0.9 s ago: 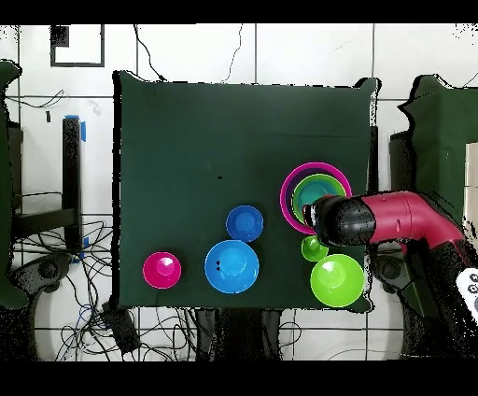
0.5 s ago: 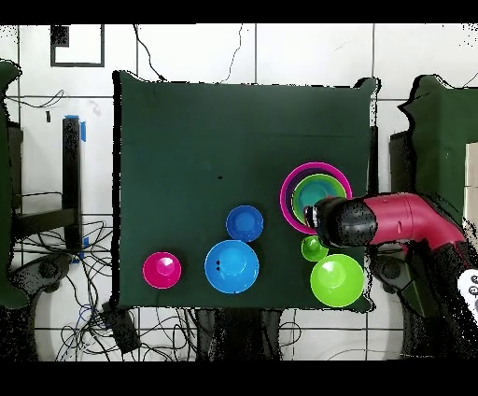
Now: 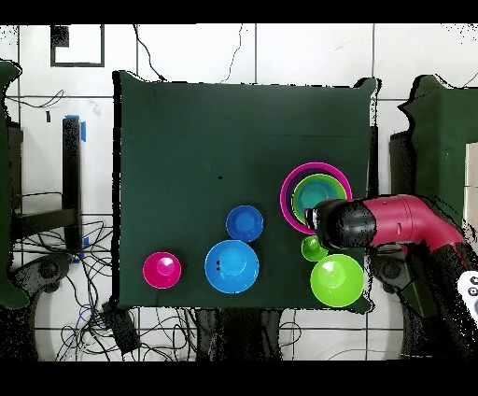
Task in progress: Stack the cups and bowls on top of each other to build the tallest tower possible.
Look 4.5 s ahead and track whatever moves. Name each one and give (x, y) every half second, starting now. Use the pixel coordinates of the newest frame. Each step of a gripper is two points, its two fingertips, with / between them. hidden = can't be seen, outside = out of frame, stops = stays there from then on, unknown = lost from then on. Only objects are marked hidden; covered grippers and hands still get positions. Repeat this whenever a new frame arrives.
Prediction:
robot gripper: (326, 207)/(326, 226) (326, 210)/(326, 229) (321, 214)/(322, 233) (320, 215)/(321, 235) (321, 213)/(322, 235) (323, 212)/(324, 234) stops

